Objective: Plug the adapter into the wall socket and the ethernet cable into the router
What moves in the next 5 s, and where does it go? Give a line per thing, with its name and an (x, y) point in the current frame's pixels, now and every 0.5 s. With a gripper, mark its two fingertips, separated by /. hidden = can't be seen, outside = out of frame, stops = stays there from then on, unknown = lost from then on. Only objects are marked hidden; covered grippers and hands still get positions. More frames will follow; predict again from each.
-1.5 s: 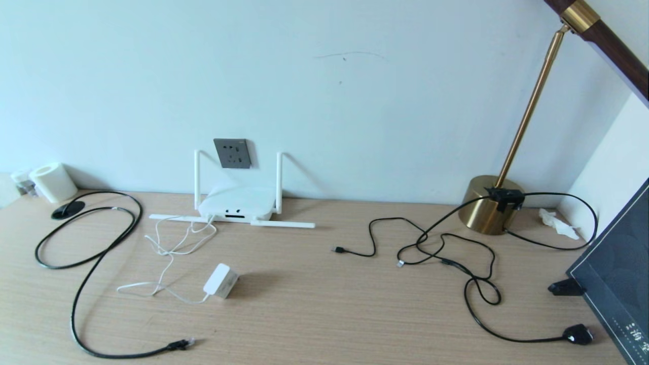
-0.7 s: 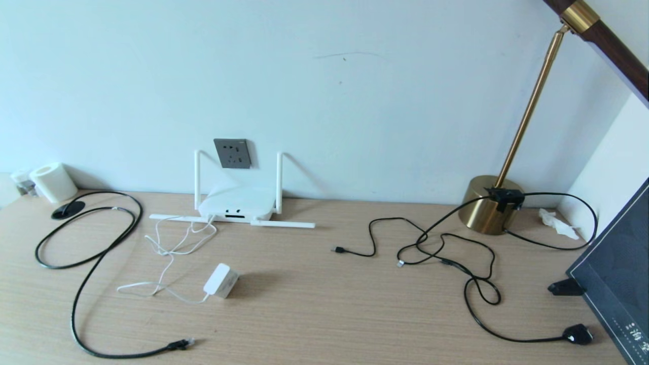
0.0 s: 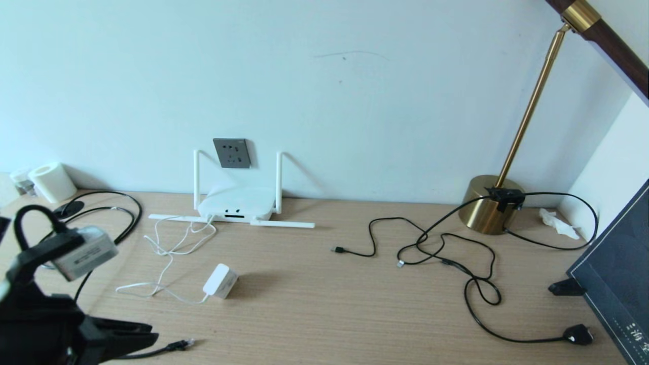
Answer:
white power adapter: (221, 281) (221, 281) (221, 281) (221, 281) (221, 281) (221, 281) (221, 281) (221, 281) (215, 276) (200, 266) (154, 237)
robot's left gripper: (147, 322)/(153, 326) (177, 282)/(202, 299) (198, 264)/(228, 285) (205, 264)/(237, 285) (208, 268)/(241, 291) (206, 268)/(239, 292) (204, 269)/(238, 293) (208, 269)/(237, 290) (216, 281)/(225, 288) (211, 274)/(220, 280) (142, 245)/(153, 248)

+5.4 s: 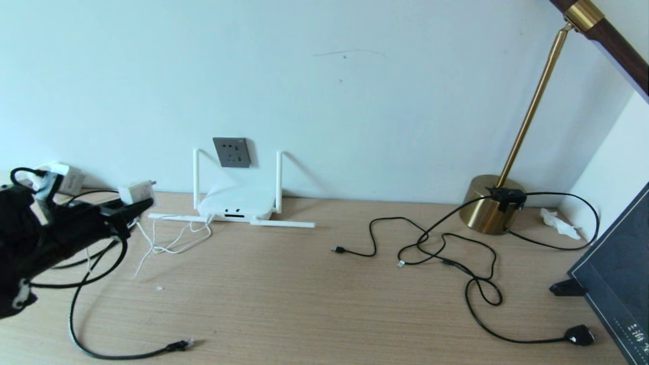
white power adapter: (137, 197) (203, 162) (217, 164) (222, 163) (222, 158) (223, 156) (223, 158) stops
robot's left gripper: (142, 203)/(152, 207) (207, 166)/(217, 169) (219, 167)/(230, 170) (222, 163)/(232, 165) (223, 156)/(233, 158) (225, 158)/(235, 160) (224, 159)/(234, 160) stops

